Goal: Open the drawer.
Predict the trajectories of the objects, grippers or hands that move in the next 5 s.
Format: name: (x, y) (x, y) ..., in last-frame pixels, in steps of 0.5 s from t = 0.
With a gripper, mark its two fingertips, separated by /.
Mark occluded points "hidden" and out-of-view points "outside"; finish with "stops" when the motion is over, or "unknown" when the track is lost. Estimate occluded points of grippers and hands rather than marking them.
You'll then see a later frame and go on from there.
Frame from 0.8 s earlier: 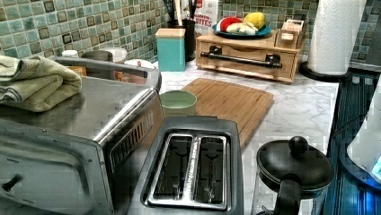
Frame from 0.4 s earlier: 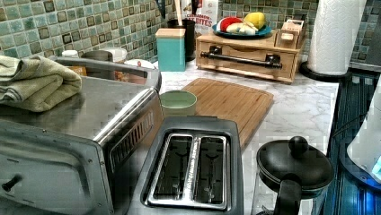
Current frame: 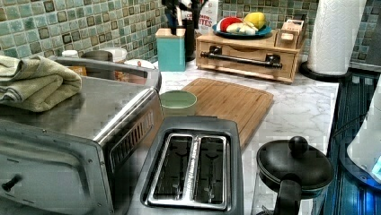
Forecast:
wooden drawer with black handle: (249, 53) (249, 53) (249, 53) (249, 53) (249, 53) (249, 53) (249, 53) (249, 53) (249, 53) (246, 56) (241, 62)
black robot gripper: (174, 34)/(196, 27) (198, 39)/(215, 32) (221, 45)/(235, 37) (223, 38)/(236, 29) (225, 45)/(238, 35) (228, 57)/(240, 47) (227, 68)/(239, 57) (229, 78)/(240, 66) (230, 82)/(242, 70) (225, 86)/(237, 74) (216, 94)/(229, 82)

